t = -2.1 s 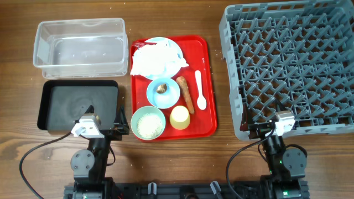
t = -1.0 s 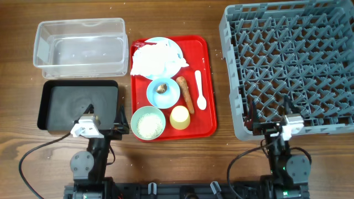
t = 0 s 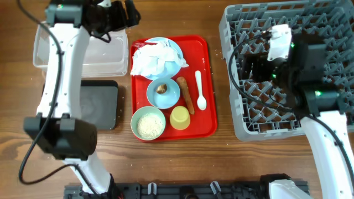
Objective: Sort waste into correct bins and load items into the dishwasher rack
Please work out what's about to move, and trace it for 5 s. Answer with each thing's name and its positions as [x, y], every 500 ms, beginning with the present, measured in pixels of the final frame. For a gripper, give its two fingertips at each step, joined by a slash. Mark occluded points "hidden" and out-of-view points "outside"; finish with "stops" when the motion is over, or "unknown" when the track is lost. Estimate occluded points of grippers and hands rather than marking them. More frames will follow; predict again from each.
crumpled white napkin: [157, 60] [160, 60] [154, 51] [118, 18] [91, 53] stops
red wrapper: [145, 45] hidden hidden hidden [88, 49] stops
light blue bowl: [163, 93] [163, 93] [163, 93] [163, 93] [163, 93] [163, 93] [163, 93] [142, 92] [104, 93] [67, 93] [95, 82]
robot's left gripper: [115, 25]/[141, 17] [146, 59]/[163, 43] [155, 58]/[155, 58] [98, 12]/[98, 12] [70, 38]/[93, 24] [144, 74]/[168, 72] [177, 91]/[187, 93] [181, 81]/[181, 81] [90, 72]/[90, 72] [56, 84]/[56, 84] [53, 77]/[53, 76]
robot's right gripper: [239, 57]/[268, 52] [236, 67]/[264, 62] [235, 70]/[262, 66] [234, 69]/[262, 65] [234, 68]/[262, 64] [234, 68]/[262, 64] [234, 69]/[262, 65] [234, 70]/[262, 65] [234, 68]/[262, 64] [234, 71]/[262, 67] [234, 72]/[262, 68]

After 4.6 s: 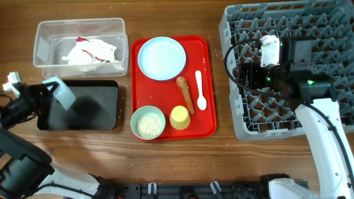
light blue bowl: [60, 93] [104, 80] [148, 66] [150, 74] [152, 82] [154, 90] stops
green bowl: [148, 123] [148, 123] [148, 123] [148, 123] [148, 123] [148, 123] [138, 95] [81, 93] [67, 90] [68, 87] [97, 82]
white rice: [149, 125] [149, 125] [149, 125] [149, 125] [149, 125] [149, 125] [141, 97] [77, 98] [68, 112] [71, 112] [71, 112]
robot's left gripper: [57, 83]/[57, 83] [54, 77]/[54, 77] [168, 66]/[168, 66] [158, 92]/[177, 97] [149, 121]/[167, 124] [162, 130]/[164, 131] [157, 93]/[157, 93] [91, 78]/[91, 78] [65, 84]/[65, 84] [58, 78]/[58, 78] [89, 68]/[89, 68]

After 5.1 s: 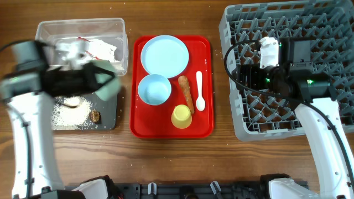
light blue bowl: [154, 90] [155, 86] [156, 82] stops
green bowl: [104, 80] [127, 97] [149, 114] stops
yellow cup: [181, 117] [183, 118] [184, 119] [184, 119] [184, 119] [194, 121] [270, 98] [257, 122] stops
carrot: [187, 94] [187, 94] [187, 94] [187, 94] hidden hidden [188, 94] [188, 94] [188, 94] [189, 94] [192, 83]
robot's left gripper: [112, 74]/[112, 74] [162, 112]/[162, 112] [157, 111]/[175, 114] [140, 88]/[163, 86] [103, 79]/[127, 66] [104, 78]/[127, 64] [104, 76]/[127, 62] [104, 75]/[127, 61] [158, 73]/[184, 68] [185, 89]/[194, 88] [191, 78]/[194, 77]
robot's right gripper: [233, 73]/[260, 70] [231, 77]/[257, 74] [230, 74]/[256, 71] [200, 85]/[222, 78] [177, 119]/[195, 107] [186, 119]/[200, 111] [263, 89]/[283, 91] [251, 75]/[281, 79] [258, 55]/[288, 61] [261, 59]/[290, 65] [261, 59]/[290, 65]

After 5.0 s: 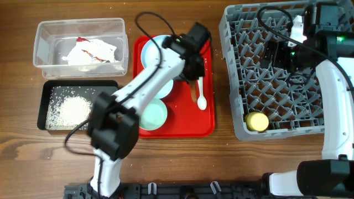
light blue bowl: [156, 82] [156, 82] [156, 82] [156, 82] [156, 82] [189, 64] [230, 41] [271, 18] [276, 15] [265, 28] [256, 38]
carrot: [192, 83] [56, 76] [78, 91] [82, 95] stops
robot's left gripper: [191, 78]/[194, 77] [44, 76]/[46, 73] [74, 102]/[76, 92] [55, 79]/[71, 57] [114, 73]/[139, 67] [91, 75]/[116, 62] stops
robot's right gripper: [261, 59]/[290, 65] [261, 58]/[291, 64] [261, 58]/[291, 64] [247, 45]/[272, 47] [175, 47]/[199, 47] [170, 74]/[171, 74] [305, 3]/[305, 3] [285, 0]/outside [283, 5]/[283, 5] [267, 21]/[272, 15] [229, 23]/[248, 7]

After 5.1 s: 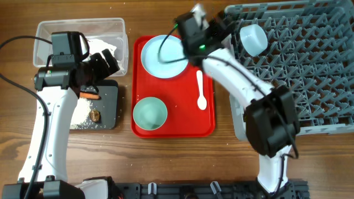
light blue plate: [165, 56] [165, 56] [165, 56] [165, 56] [165, 56] [165, 56] [165, 56] [165, 56] [193, 52] [240, 44] [288, 36]
green bowl: [150, 114] [159, 103] [169, 93] hidden hidden hidden hidden [263, 82] stops
robot's right gripper: [214, 34]/[232, 17] [160, 98]/[178, 98] [170, 103]/[171, 103] [318, 43]/[318, 43] [295, 48]/[295, 48] [273, 56]/[277, 51] [218, 54]/[244, 40] [180, 56]/[193, 60] [183, 66]/[183, 67] [281, 17]/[281, 17] [336, 29]/[337, 29]

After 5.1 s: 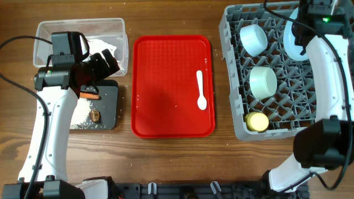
light blue plate: [297, 35] [274, 39] stops
white plastic spoon: [201, 91] [201, 91] [201, 91] [204, 85] [207, 80] [277, 97] hidden hidden [296, 106] stops
robot's left gripper: [91, 76]/[115, 62] [91, 76]/[115, 62] [91, 75]/[115, 62] [91, 75]/[115, 62] [91, 75]/[115, 62] [91, 75]/[115, 62] [91, 75]/[115, 62] [91, 75]/[115, 62] [91, 76]/[115, 62] [91, 75]/[115, 62] [91, 64]/[117, 55]
robot's right gripper: [333, 28]/[333, 28] [287, 24]/[321, 20] [194, 83]/[213, 78] [195, 91]/[206, 90] [207, 76]/[208, 76] [324, 89]/[325, 91] [296, 78]/[316, 102] [269, 73]/[301, 75] [252, 101]/[280, 102] [255, 100]/[283, 101] [255, 100]/[283, 101]

